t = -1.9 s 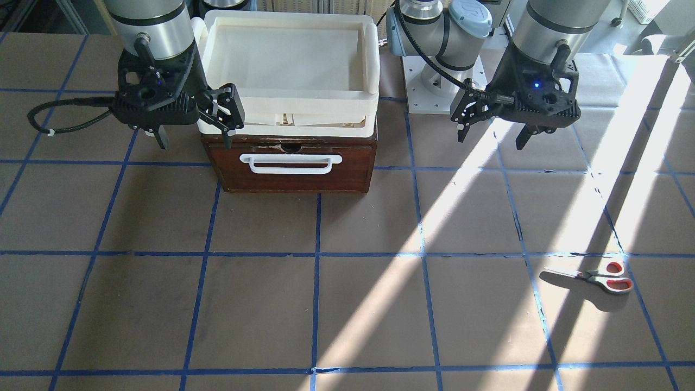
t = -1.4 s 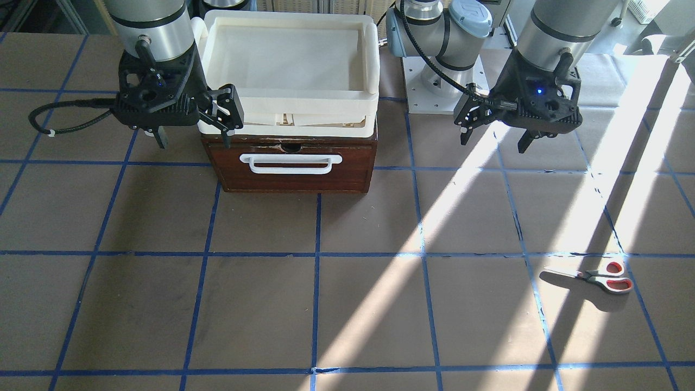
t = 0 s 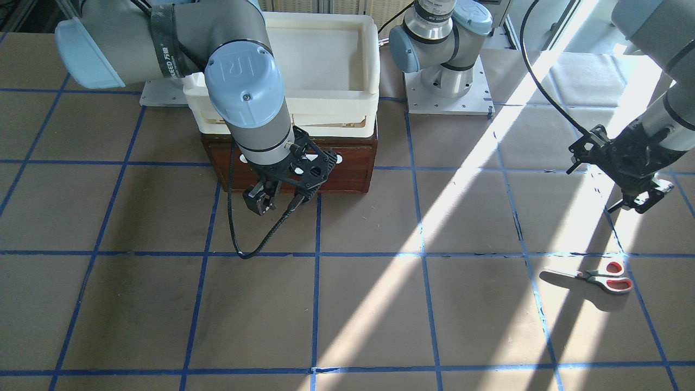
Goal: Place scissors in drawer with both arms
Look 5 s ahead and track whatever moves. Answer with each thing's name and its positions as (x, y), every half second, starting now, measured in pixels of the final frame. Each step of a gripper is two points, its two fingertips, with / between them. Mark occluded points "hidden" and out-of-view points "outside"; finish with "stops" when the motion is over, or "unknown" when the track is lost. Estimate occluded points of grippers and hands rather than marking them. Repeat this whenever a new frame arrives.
red-handled scissors: (595, 277) (595, 277) (595, 277) (595, 277) (595, 277) (595, 277) (597, 278) (599, 279) (596, 277) (586, 272) (577, 266)
wooden drawer with white handle: (292, 150) (292, 150) (292, 150) (292, 150) (292, 150) (292, 150) (292, 150) (292, 150) (292, 154) (292, 162) (292, 169)
robot's left gripper: (607, 210)/(570, 175) (623, 256)/(596, 217) (627, 276)/(608, 237) (615, 289)/(601, 251) (602, 296)/(591, 259) (595, 297)/(586, 261) (593, 296)/(585, 263) (590, 288)/(586, 273) (591, 289)/(588, 275) (587, 288)/(584, 273) (569, 278)/(566, 263)
robot's right gripper: (298, 167)/(270, 204) (284, 171)/(266, 213) (284, 154)/(271, 196) (288, 163)/(286, 205) (293, 164)/(293, 206) (292, 163)/(291, 205) (292, 163)/(291, 205) (294, 169)/(293, 204) (295, 182)/(295, 205) (297, 197)/(297, 221) (299, 215)/(299, 240)

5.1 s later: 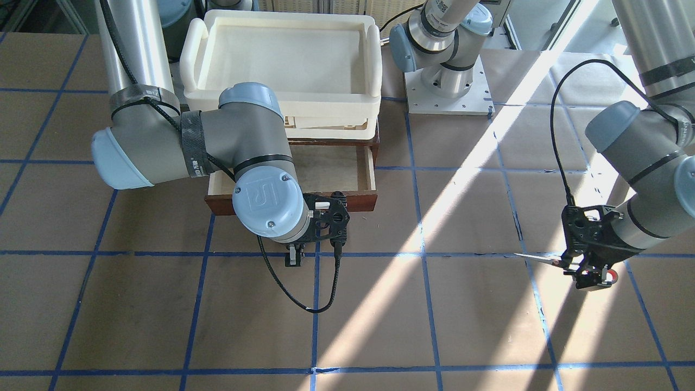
red-handled scissors: (574, 265) (559, 255) (544, 245) (529, 236) (512, 233) (496, 229) (424, 208) (374, 191) (339, 176) (326, 179) (319, 190)
wooden drawer with white handle: (292, 172) (292, 179) (292, 186) (292, 191) stops
robot's left gripper: (564, 276)/(561, 260) (548, 264)/(545, 247) (528, 249)/(525, 232) (522, 247)/(519, 231) (513, 245)/(510, 228) (488, 239)/(485, 223) (413, 220)/(411, 204) (360, 199)/(358, 184) (333, 188)/(332, 173) (320, 186)/(319, 171) (313, 198)/(313, 184)
robot's right gripper: (299, 217)/(299, 243) (296, 228)/(296, 254) (295, 238)/(294, 266) (296, 244)/(295, 272) (285, 239)/(281, 281) (248, 217)/(223, 266) (234, 161)/(187, 195) (228, 123)/(174, 135) (227, 106)/(173, 109) (222, 115)/(166, 116) (209, 124)/(151, 123)

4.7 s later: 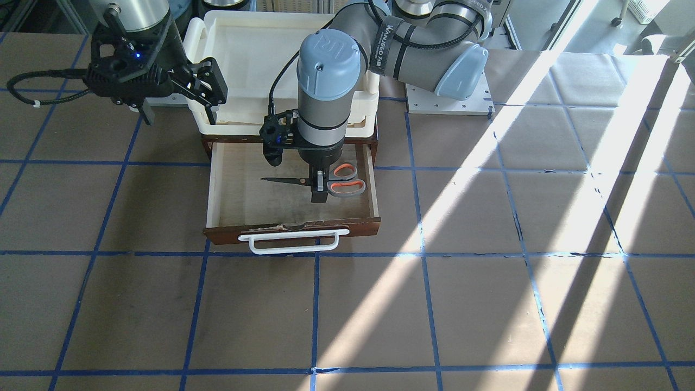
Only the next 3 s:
red-handled scissors: (320, 181) (318, 197) stops
robot's left gripper: (316, 192)/(315, 177) (313, 200)/(313, 184) (319, 201)/(313, 167) (354, 195)/(328, 164) (435, 190)/(387, 168) (501, 166)/(448, 156) (516, 156)/(463, 149)
robot's right gripper: (213, 121)/(155, 121) (209, 125)/(150, 124) (189, 138)/(128, 135) (183, 143)/(124, 137) (197, 140)/(138, 137) stops

